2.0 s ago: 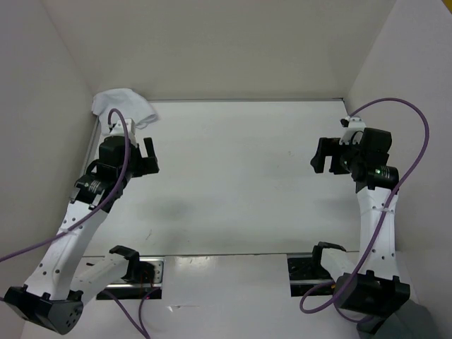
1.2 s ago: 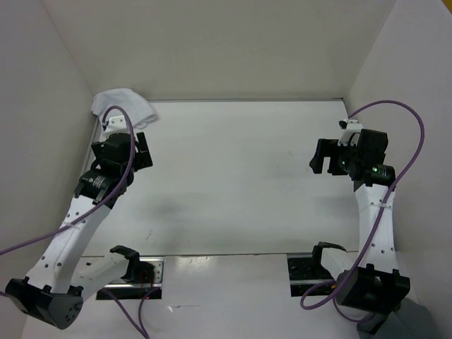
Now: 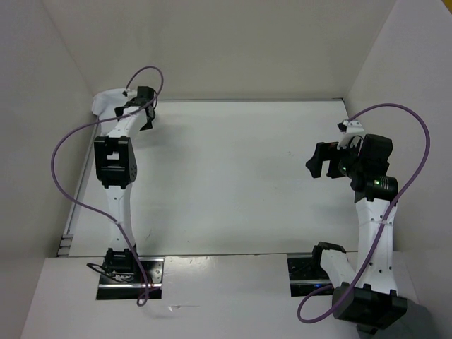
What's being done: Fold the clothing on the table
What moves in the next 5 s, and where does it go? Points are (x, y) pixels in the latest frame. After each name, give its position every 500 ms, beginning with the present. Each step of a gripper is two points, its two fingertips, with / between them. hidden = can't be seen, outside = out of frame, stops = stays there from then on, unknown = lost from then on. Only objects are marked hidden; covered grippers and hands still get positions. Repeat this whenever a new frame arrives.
white cloth garment: (124, 111) (124, 111) (122, 112) (130, 122) (169, 139) (218, 158) (233, 164) (234, 164) (242, 168) (246, 169) (246, 171)
robot's left gripper: (121, 133)/(139, 129) (114, 132)/(132, 127) (122, 130)/(122, 130) (146, 136)/(146, 136) (219, 148)/(219, 148) (198, 124)/(221, 126) (191, 145)/(208, 149) (185, 148)/(200, 149) (201, 160)/(202, 160) (210, 183)/(210, 183) (215, 171)/(215, 171)
robot's right gripper: (307, 163)/(331, 160) (307, 163)/(330, 160) (307, 163)/(330, 160) (307, 163)/(330, 160) (310, 162)/(334, 159) (310, 161)/(334, 159) (308, 162)/(333, 158) (308, 162)/(332, 158) (308, 162)/(331, 159) (277, 168)/(295, 166) (277, 178)/(295, 180)

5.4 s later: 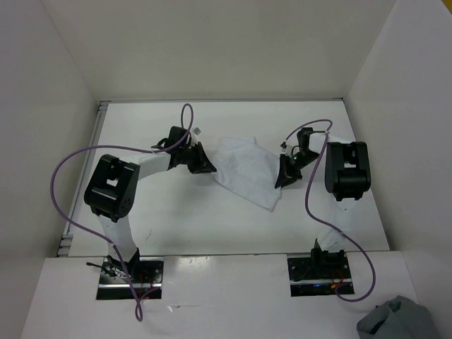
white cloth garment: (247, 172) (245, 150) (245, 150) (245, 150) (246, 151) (244, 153) (242, 155) (240, 158) (241, 159) (235, 165) (237, 171)
robot's left gripper: (216, 170)/(216, 170) (216, 167)/(219, 165) (211, 167)/(224, 161) (214, 170)/(223, 166) (217, 172)/(217, 172) (224, 93)/(224, 93) (227, 129)/(227, 129) (208, 189)/(208, 189) (209, 181)/(209, 181) (203, 159)/(203, 159) (196, 183)/(196, 183)
robot's right gripper: (276, 188)/(276, 188) (268, 143)/(280, 145) (271, 164)/(288, 166) (271, 167)/(285, 169) (277, 169)/(278, 169) (278, 93)/(278, 93) (276, 151)/(276, 151) (279, 185)/(279, 185) (281, 174)/(281, 174) stops

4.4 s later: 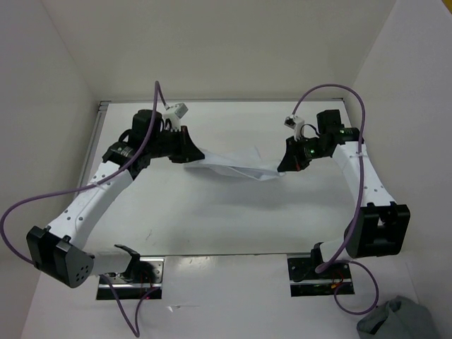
white cloth garment: (234, 164) (237, 171) (236, 172) (236, 174) (238, 174) (238, 174) (239, 159) (241, 137) (240, 127) (233, 148) (239, 153)
robot's left gripper: (204, 156)/(204, 156) (197, 177)/(197, 177) (196, 188)/(196, 188) (196, 173)/(197, 173) (204, 170)/(205, 170) (202, 176)/(202, 176) (199, 182)/(199, 182) (208, 145)/(208, 145) (202, 120)/(202, 120) (206, 177)/(206, 177) (209, 161)/(210, 161)
robot's right gripper: (279, 169)/(279, 169) (281, 172)/(281, 172) (279, 174)/(279, 174) (270, 158)/(270, 158) (270, 159)/(270, 159) (279, 167)/(279, 167) (272, 167)/(272, 167) (262, 131)/(262, 131) (267, 102)/(267, 102) (277, 165)/(277, 165) (278, 161)/(278, 161)

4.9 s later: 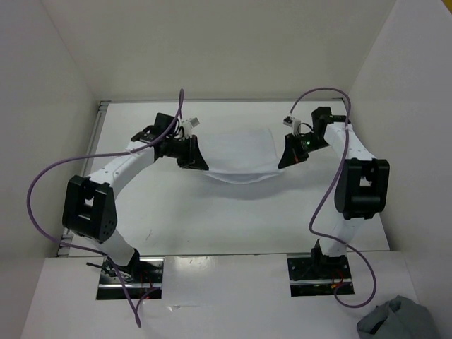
white cloth garment: (239, 155) (240, 148) (242, 141) (242, 140) (242, 140) (242, 140) (240, 146) (238, 153) (238, 156) (238, 158) (238, 160)
robot's left gripper: (208, 168)/(208, 168) (208, 143)/(209, 143) (196, 108)/(200, 105) (212, 145)/(221, 143) (225, 149)/(234, 148) (223, 157)/(232, 156) (221, 161)/(230, 161) (218, 166)/(226, 166) (214, 159)/(223, 158) (254, 164)/(254, 164) (242, 182)/(242, 182)
robot's right gripper: (279, 167)/(279, 167) (276, 141)/(276, 141) (252, 97)/(263, 97) (274, 94)/(290, 90) (275, 131)/(289, 134) (275, 131)/(285, 136) (275, 138)/(275, 138) (279, 137)/(279, 137) (270, 148)/(270, 148) (272, 149)/(272, 149) (267, 147)/(267, 147)

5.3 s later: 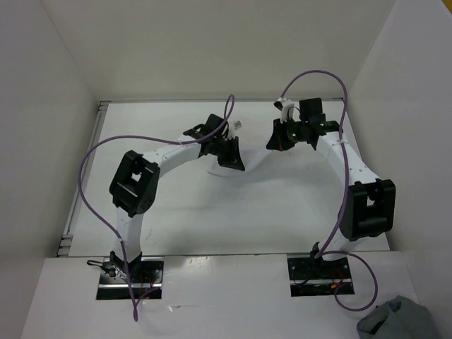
white cloth garment: (238, 161) (239, 162) (235, 168) (235, 172) (230, 174) (220, 176) (217, 176) (215, 174) (214, 173) (211, 170) (211, 169)
robot's left gripper: (244, 169)/(244, 169) (249, 174)/(249, 174) (246, 183)/(246, 183) (237, 189)/(237, 189) (210, 172)/(211, 172) (189, 160)/(191, 160) (186, 159)/(188, 158) (218, 178)/(218, 178) (212, 182)/(212, 182) (205, 154)/(205, 154) (199, 166)/(199, 166)
robot's right gripper: (267, 146)/(267, 146) (267, 146)/(267, 146) (245, 157)/(245, 157) (232, 168)/(232, 168) (225, 165)/(225, 165) (206, 164)/(206, 164) (207, 160)/(217, 147) (222, 171)/(222, 171) (232, 182)/(232, 182) (232, 179)/(232, 179) (234, 177)/(234, 177)

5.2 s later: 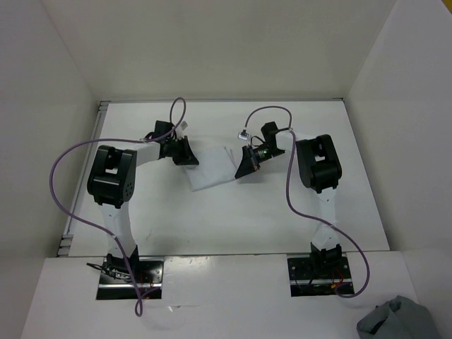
robot's left gripper: (198, 163)/(198, 163) (197, 153)/(197, 153) (194, 162)/(194, 162) (196, 166)/(196, 166) (188, 160)/(188, 160) (181, 142)/(181, 142) (197, 148)/(197, 148) (197, 155)/(197, 155) (199, 158)/(199, 158) (191, 138)/(200, 138) (164, 141)/(186, 140)
robot's right gripper: (235, 177)/(235, 177) (221, 181)/(221, 181) (209, 166)/(209, 166) (207, 164)/(207, 164) (208, 164)/(208, 164) (207, 165)/(207, 165) (207, 165)/(207, 165) (211, 170)/(211, 170) (219, 183)/(219, 183) (229, 167)/(234, 166) (266, 150)/(285, 142)

